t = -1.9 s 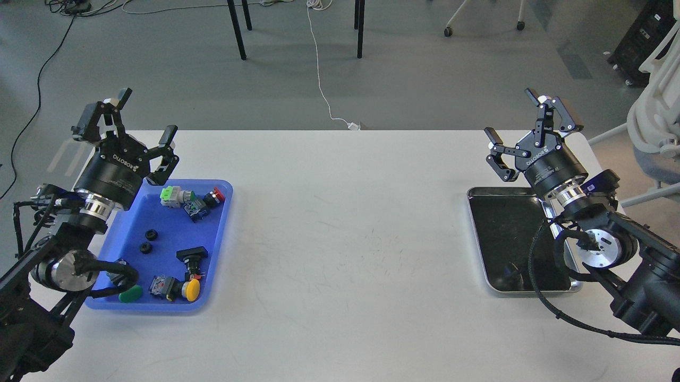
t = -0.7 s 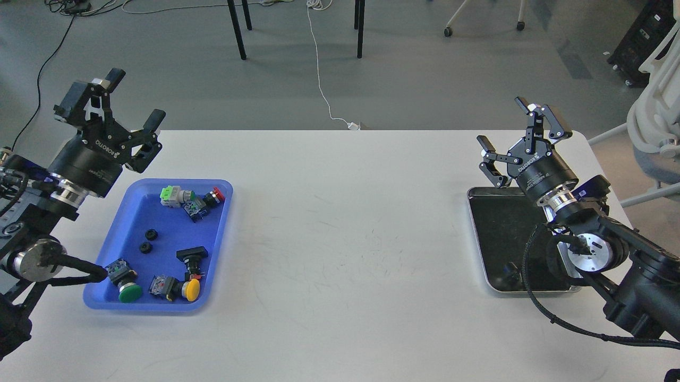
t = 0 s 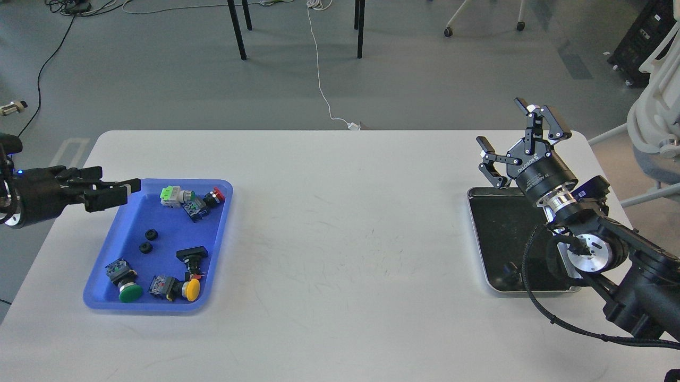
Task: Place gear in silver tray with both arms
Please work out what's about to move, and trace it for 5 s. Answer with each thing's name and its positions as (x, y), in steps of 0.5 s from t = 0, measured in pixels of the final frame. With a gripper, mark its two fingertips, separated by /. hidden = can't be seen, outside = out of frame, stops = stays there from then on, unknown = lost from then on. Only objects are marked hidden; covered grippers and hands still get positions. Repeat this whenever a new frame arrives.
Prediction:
small black gear: (151, 235) (151, 235) (151, 235) (151, 235) (153, 234) (165, 224) (221, 176) (306, 173) (361, 225) (359, 236) (355, 238)
robot's left gripper: (138, 180)/(103, 172) (153, 223)/(121, 205) (162, 237)/(135, 224) (164, 235)/(143, 225) (157, 238)/(150, 235) (156, 236)/(150, 233) (171, 140)/(165, 137) (308, 173)/(304, 166) (373, 230)/(371, 223) (368, 234)/(365, 227) (361, 245)/(355, 231)
robot's right gripper: (516, 100)/(481, 135) (516, 101)/(481, 136) (516, 100)/(481, 135) (516, 100)/(481, 135) (517, 100)/(481, 135) (521, 98)/(485, 133) (523, 95)/(487, 130) (505, 15)/(472, 63) outside/(441, 48) (449, 16)/(432, 66) (452, 21)/(436, 70)

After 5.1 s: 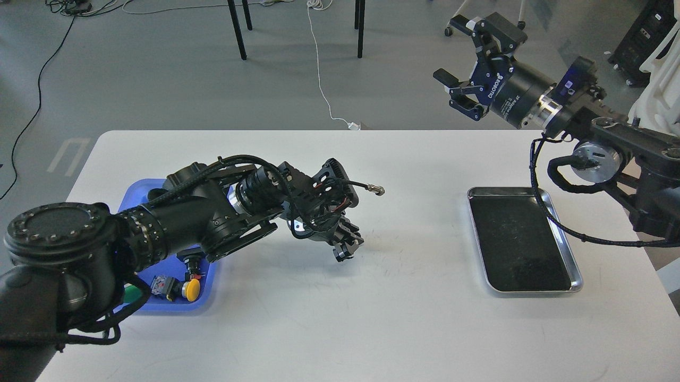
small black gear: (355, 239) (355, 239) (355, 239) (355, 239) (355, 239) (355, 239) (355, 239) (355, 239) (355, 238) (397, 227) (470, 210)
robot's left gripper: (363, 250)/(352, 226) (384, 220)/(362, 198) (258, 102)/(257, 132) (164, 56)/(198, 95) (160, 63)/(196, 102) (161, 69)/(196, 108) (155, 74)/(191, 112) (150, 74)/(186, 112) stops
robot's right gripper: (453, 22)/(437, 71) (476, 30)/(462, 78) (448, 138)/(468, 157) (366, 209)/(393, 190) (350, 240)/(371, 211) (348, 248)/(364, 225) (351, 246)/(365, 225) (352, 244)/(359, 234) (354, 241)/(357, 236) (348, 215)/(351, 210) (402, 186)/(405, 181)

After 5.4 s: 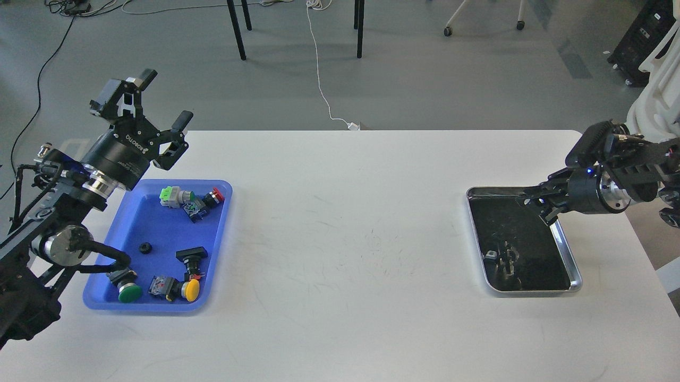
small black gear: (526, 197) (525, 215) (514, 224) stops
small black gear: (146, 247) (146, 247) (146, 247) (146, 247) (146, 247) hidden (146, 247) (146, 247) (146, 247) (147, 237) (218, 199)
robot's left gripper: (151, 73)/(187, 112) (154, 75)/(189, 113) (151, 74)/(187, 112) (154, 75)/(189, 113) (214, 133)/(205, 153) (163, 228)/(134, 202) (169, 248)/(145, 225) (160, 251)/(136, 231) (155, 252)/(141, 240) (149, 248)/(143, 243) (195, 169)/(189, 162)
robot's right gripper: (516, 198)/(520, 193) (512, 223)/(518, 216) (507, 229)/(530, 204) (465, 116)/(490, 125) (462, 108)/(448, 146) (462, 116)/(446, 153) (466, 113)/(449, 151) (467, 114)/(451, 152) (465, 114)/(449, 152) (466, 114)/(450, 151) (475, 106)/(458, 144)

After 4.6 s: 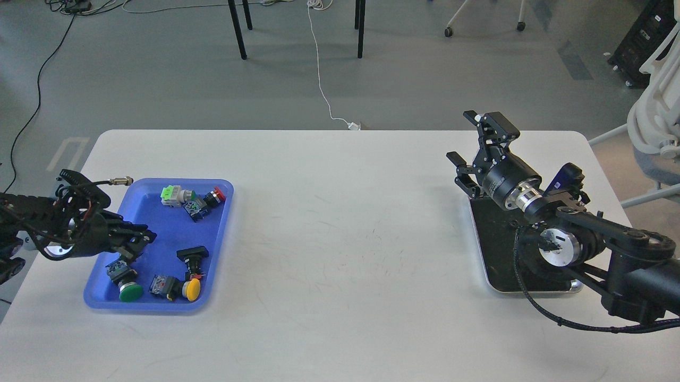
small black gear: (148, 233) (238, 189) (343, 227) (400, 271) (376, 263) (365, 255) stops
robot's left gripper: (151, 242)/(145, 237) (220, 169)/(215, 162) (356, 220)/(353, 212) (405, 274)/(403, 265) (383, 267)/(380, 258) (371, 263)/(364, 245) (365, 249)/(350, 215) (288, 146)/(272, 164) (179, 110)/(205, 145) (160, 94)/(192, 130) (162, 99)/(194, 135)
robot's right gripper: (467, 113)/(450, 151) (473, 95)/(456, 134) (444, 6)/(431, 54) (433, 14)/(424, 61) (434, 22)/(426, 68) (436, 27)/(428, 73) (457, 29)/(447, 75) (484, 112)/(480, 150) (410, 200)/(436, 200) (362, 254)/(379, 221) (367, 257)/(378, 233)

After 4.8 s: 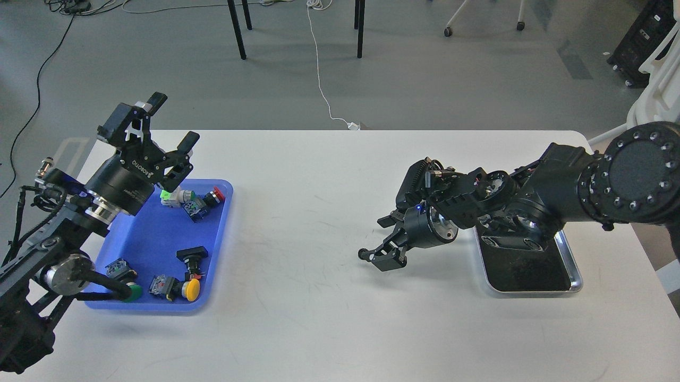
small black gear: (363, 254) (363, 254) (363, 254) (363, 254) (363, 253) (353, 227) (428, 209) (509, 233) (524, 252) (518, 256) (518, 256)
robot's right gripper: (367, 256)/(379, 229) (366, 261)/(377, 236) (360, 263)/(371, 240) (362, 264)/(367, 251) (365, 257)/(367, 252) (356, 234)/(359, 229) (417, 207)/(419, 201) (524, 241)/(528, 235) (521, 259)/(533, 243) (509, 229)/(536, 206) (504, 107)/(511, 140)

